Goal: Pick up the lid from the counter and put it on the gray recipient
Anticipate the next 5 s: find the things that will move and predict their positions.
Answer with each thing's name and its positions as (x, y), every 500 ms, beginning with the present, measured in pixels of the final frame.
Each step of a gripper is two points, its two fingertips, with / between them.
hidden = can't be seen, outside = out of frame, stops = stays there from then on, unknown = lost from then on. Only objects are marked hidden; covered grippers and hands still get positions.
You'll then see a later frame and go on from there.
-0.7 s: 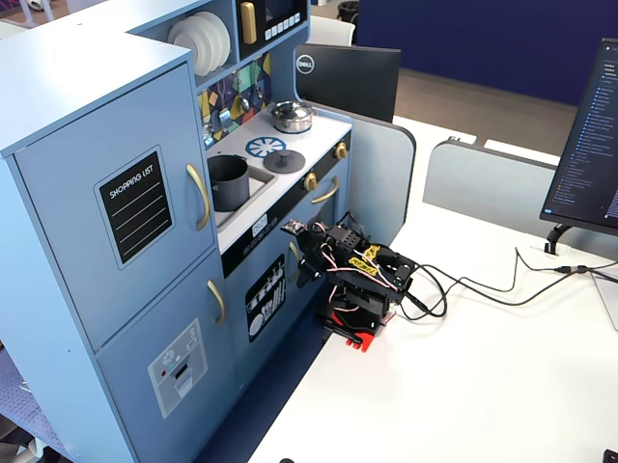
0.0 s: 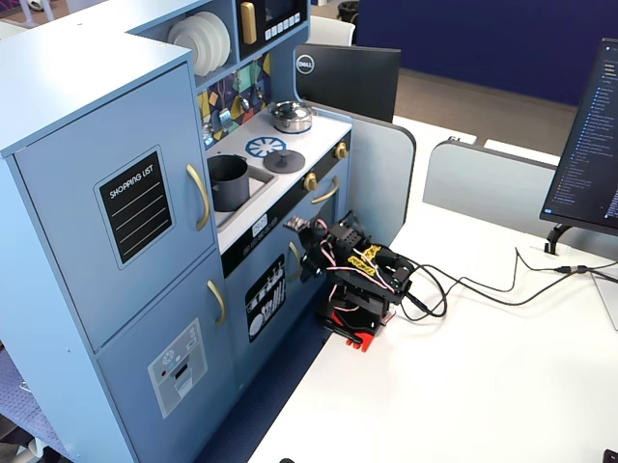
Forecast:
gray round lid: (284, 161) (284, 161) (284, 161) (284, 161) (284, 161) (284, 161) (284, 161) (283, 158) (276, 152) (253, 155) (230, 157)
black robot gripper: (300, 282)/(303, 280) (292, 243)/(296, 241) (284, 204)/(288, 201) (275, 165)/(281, 162) (274, 162)/(283, 156) (273, 160)/(282, 154) (274, 158)/(282, 153) (275, 154)/(282, 150) (271, 148)/(276, 144) (248, 151)/(253, 146) (225, 154)/(229, 149)

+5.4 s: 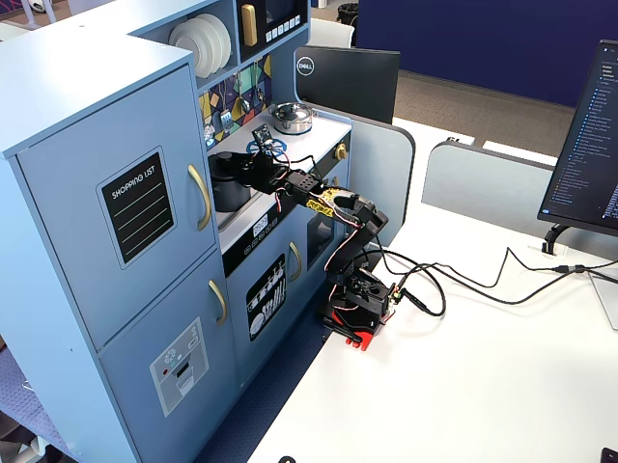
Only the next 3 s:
black robot gripper: (220, 161)/(224, 155) (220, 164)/(224, 157) (218, 169)/(221, 155) (214, 175)/(231, 160) (265, 200)/(273, 192) (290, 264)/(293, 261) (297, 286)/(300, 285)

